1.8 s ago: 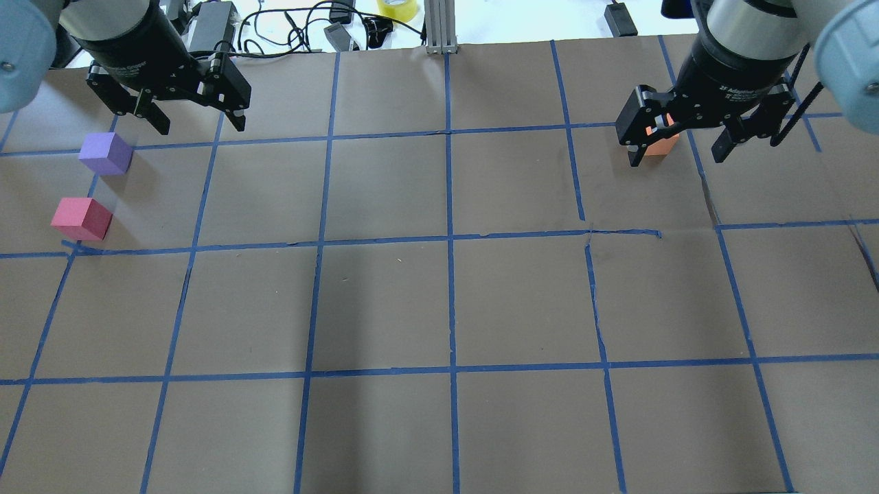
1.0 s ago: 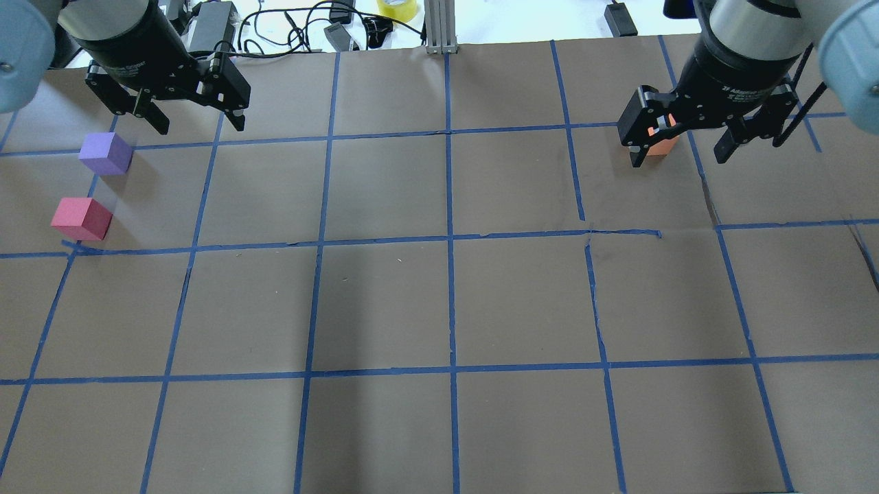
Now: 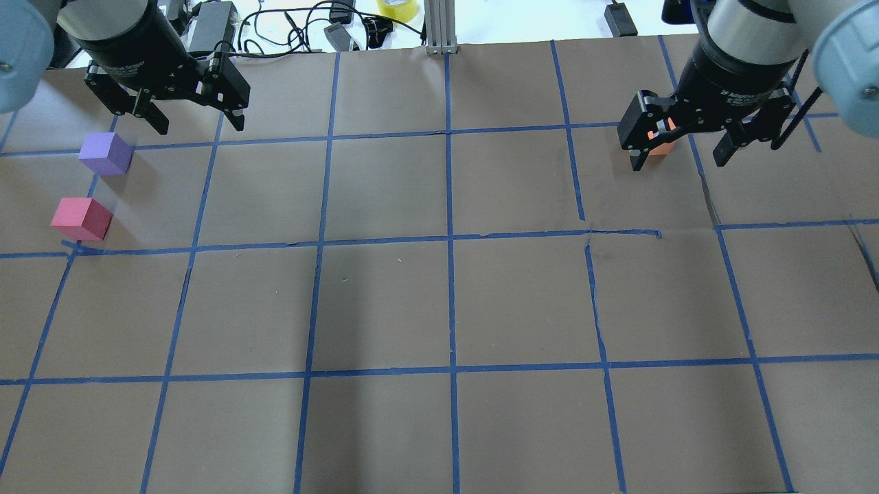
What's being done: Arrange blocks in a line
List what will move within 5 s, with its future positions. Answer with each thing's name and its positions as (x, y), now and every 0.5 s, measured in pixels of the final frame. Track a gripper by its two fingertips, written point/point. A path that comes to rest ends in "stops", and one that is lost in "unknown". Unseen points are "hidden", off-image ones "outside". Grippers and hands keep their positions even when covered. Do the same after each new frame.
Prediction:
robot's right gripper: (637, 165)/(713, 161) (636, 166)/(713, 162) (637, 167)/(712, 162) (666, 145)/(732, 141) (660, 119)/(717, 110) (646, 117)/(697, 108) (650, 116)/(697, 107) (644, 114)/(690, 108) (635, 117)/(680, 112) (634, 126)/(678, 121) (638, 128)/(668, 125)

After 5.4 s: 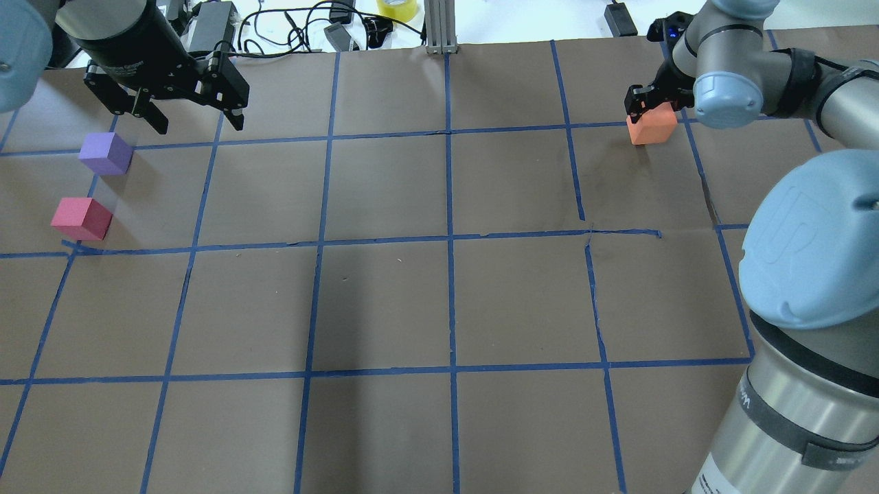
orange block: (651, 122) (580, 138) (509, 154) (438, 171) (427, 173) stops
robot's left gripper: (170, 130)/(239, 125) (170, 130)/(239, 125) (169, 130)/(238, 125) (168, 130)/(238, 125) (170, 133)/(239, 129) (172, 136)/(240, 131) (181, 127)/(248, 122) (244, 121)/(302, 119) (334, 128)/(384, 126) (386, 148)/(433, 146) (400, 158)/(445, 158)
robot's right gripper: (627, 111)/(656, 108) (536, 111)/(566, 111) (459, 140)/(489, 141) (425, 165)/(454, 166) (416, 167)/(446, 169) (407, 156)/(452, 162) (424, 126)/(472, 133) (498, 104)/(553, 105) (575, 109)/(640, 104) (605, 134)/(678, 127) (620, 168)/(696, 160)

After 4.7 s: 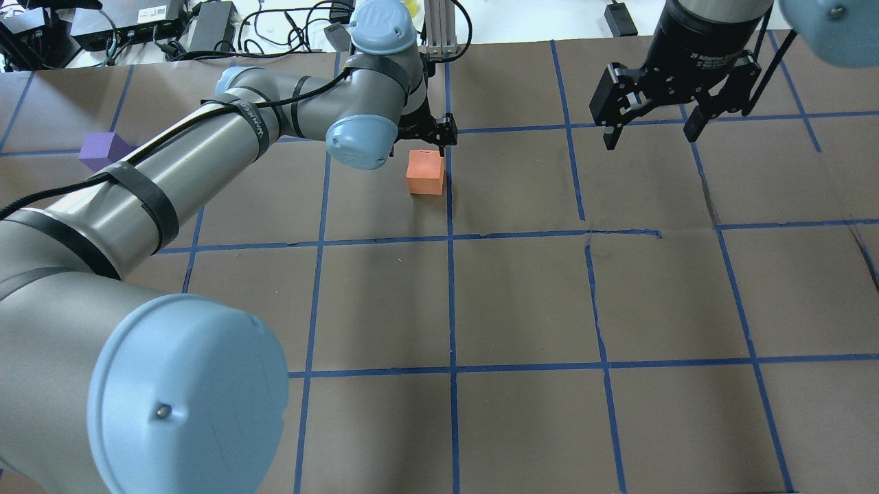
orange block: (426, 173) (426, 173) (425, 173) (421, 168) (389, 149) (274, 118) (161, 128) (87, 138) (69, 154) (73, 162) (80, 168)
robot's left gripper: (396, 152)/(443, 151) (401, 162)/(446, 162) (402, 168)/(446, 168) (411, 168)/(438, 168) (379, 143)/(407, 143) (263, 115)/(293, 113) (147, 119)/(176, 119) (71, 135)/(99, 136) (58, 153)/(84, 152) (63, 163)/(89, 161) (71, 171)/(96, 169)
robot's right gripper: (613, 150)/(687, 142) (628, 174)/(705, 164) (629, 178)/(706, 168) (626, 187)/(702, 177) stops

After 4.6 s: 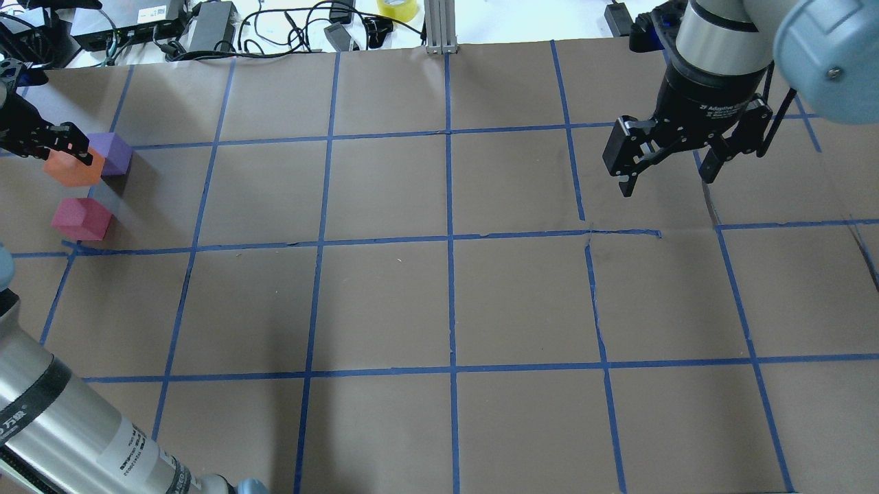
orange block: (74, 163) (81, 169) (88, 175) (94, 181) stops
robot's left gripper: (63, 164)/(89, 161) (72, 173)/(98, 171) (81, 180)/(106, 178) (84, 182)/(109, 180) (84, 181)/(108, 180) (85, 182)/(109, 181) (90, 188)/(116, 187) (76, 186)/(117, 185) (67, 179)/(110, 179) (62, 174)/(106, 175) (39, 155)/(86, 156)

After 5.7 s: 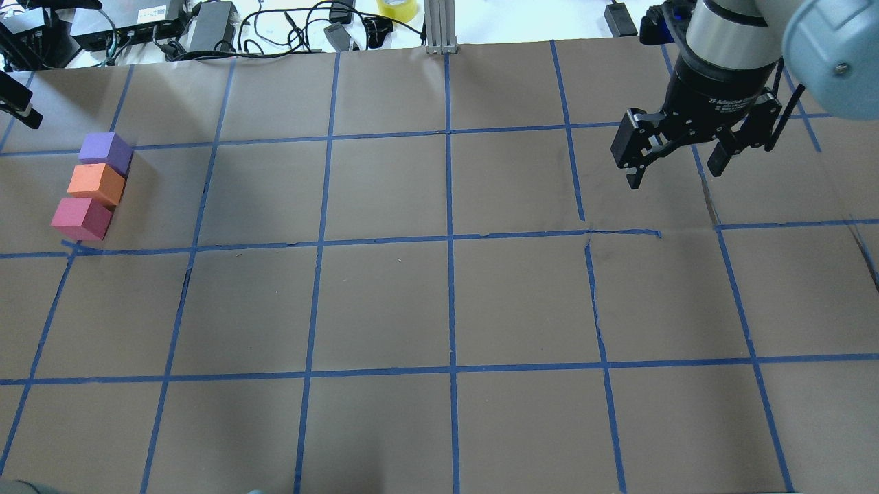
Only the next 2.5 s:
robot's left gripper: outside/(39, 125) outside/(58, 148) (90, 142)/(156, 139) (175, 140)/(241, 141) (188, 139)/(254, 139) (189, 140)/(255, 140)

